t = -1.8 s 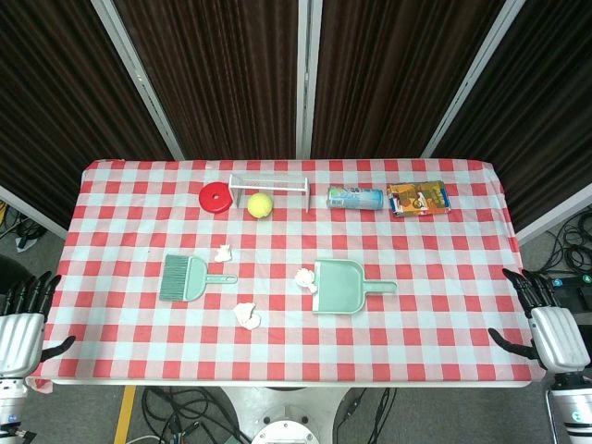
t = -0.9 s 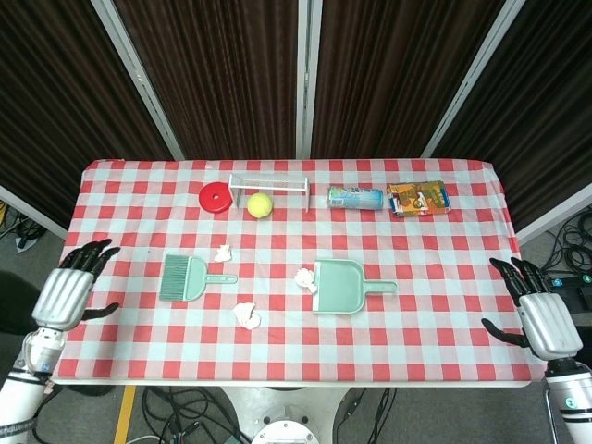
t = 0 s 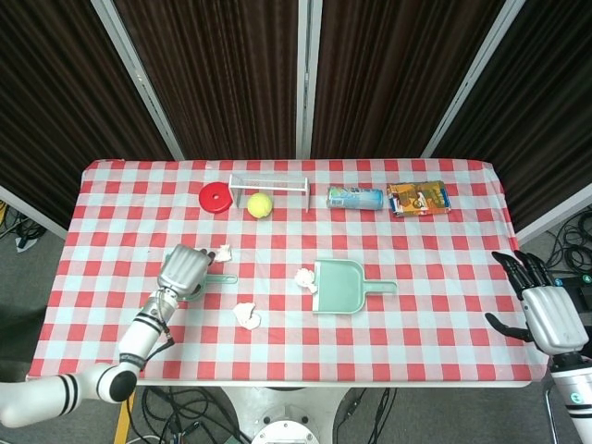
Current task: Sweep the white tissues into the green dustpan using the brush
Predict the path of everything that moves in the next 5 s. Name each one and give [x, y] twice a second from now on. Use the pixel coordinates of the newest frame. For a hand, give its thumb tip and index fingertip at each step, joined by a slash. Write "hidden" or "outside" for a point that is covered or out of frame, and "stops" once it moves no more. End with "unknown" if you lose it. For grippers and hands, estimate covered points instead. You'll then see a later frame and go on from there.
green hand brush: [192, 278] [192, 278] [192, 278] [192, 278] [186, 279] [173, 284] [167, 289] [167, 289] [167, 288] [166, 279] [182, 265]
left robot hand: [200, 288]/[214, 255] [214, 284]/[222, 261] [223, 282]/[227, 265] [221, 283]/[225, 266] [211, 285]/[216, 268] [193, 289]/[198, 274] [186, 296]/[192, 280] [188, 295]/[193, 280] [187, 294]/[192, 278] [183, 282]/[188, 266] [198, 264]/[202, 249]
right robot hand: [486, 314]/[492, 253] [490, 315]/[498, 253] [493, 316]/[503, 254] [491, 316]/[499, 255] [469, 313]/[470, 260] [422, 305]/[413, 270] [385, 299]/[379, 276] [380, 295]/[373, 277] [376, 293]/[370, 276] [374, 289]/[368, 272] [371, 287]/[365, 271]

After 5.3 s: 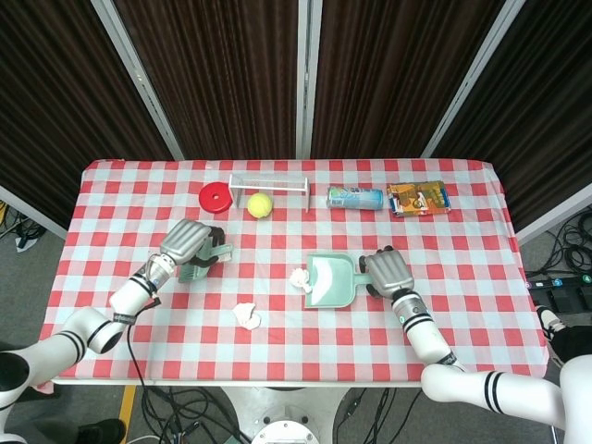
green hand brush: [200, 259] [241, 278] [261, 289] [255, 301] [249, 318] [246, 307] [248, 304] [268, 298] [286, 292] [278, 284] [243, 272]
green dustpan: [338, 280] [323, 281] [317, 280] [315, 283] [313, 288] [311, 292] [309, 294] [303, 294] stops
small crumpled white tissue: [224, 253] [284, 277] [287, 276] [281, 275] [277, 275] [275, 280] [274, 281] [281, 285] [291, 280] [295, 277] [296, 277]
crumpled white tissue: [301, 279] [295, 281] [291, 281] [289, 284] [288, 289] [285, 295] [284, 297] [287, 296] [300, 292] [305, 290] [305, 290]
crumpled white tissue: [246, 315] [246, 315] [256, 323] [258, 326] [257, 328] [252, 322] hidden [283, 304] [293, 301] stops
left robot hand: [216, 258]/[220, 243] [255, 277]/[259, 262] [272, 291]/[276, 275] [265, 302]/[268, 286] [258, 317]/[259, 301] [254, 304]/[252, 287] [258, 301]/[255, 285] [278, 293]/[275, 278] [299, 287]/[296, 272] [291, 279]/[289, 264] [255, 269]/[254, 254]
right robot hand: [368, 287]/[363, 271] [353, 287]/[347, 272] [347, 285]/[341, 270] [345, 285]/[338, 270] [345, 286]/[335, 272] [341, 289]/[331, 274] [339, 290]/[330, 276] [334, 291]/[325, 277] [328, 291]/[320, 275] [330, 292]/[320, 274] [336, 296]/[322, 268]

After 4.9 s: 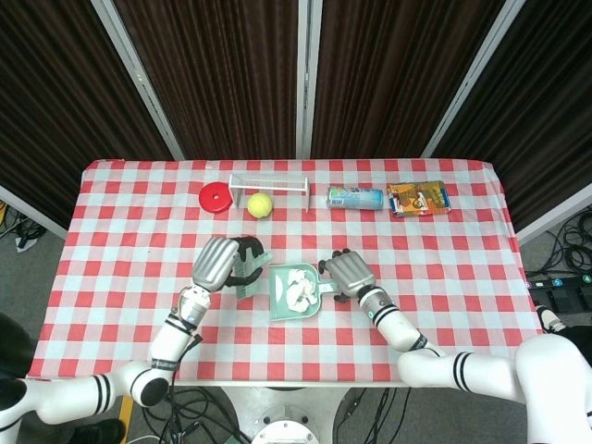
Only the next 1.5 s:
green hand brush: [250, 273] [211, 272] [200, 274] [199, 274]
left robot hand: [261, 269]/[259, 254] [224, 266]/[228, 250] [200, 265]/[208, 240] [186, 265]/[192, 229]
right robot hand: [335, 297]/[321, 271] [357, 289]/[340, 251] [395, 281]/[381, 238] [416, 278]/[407, 233]

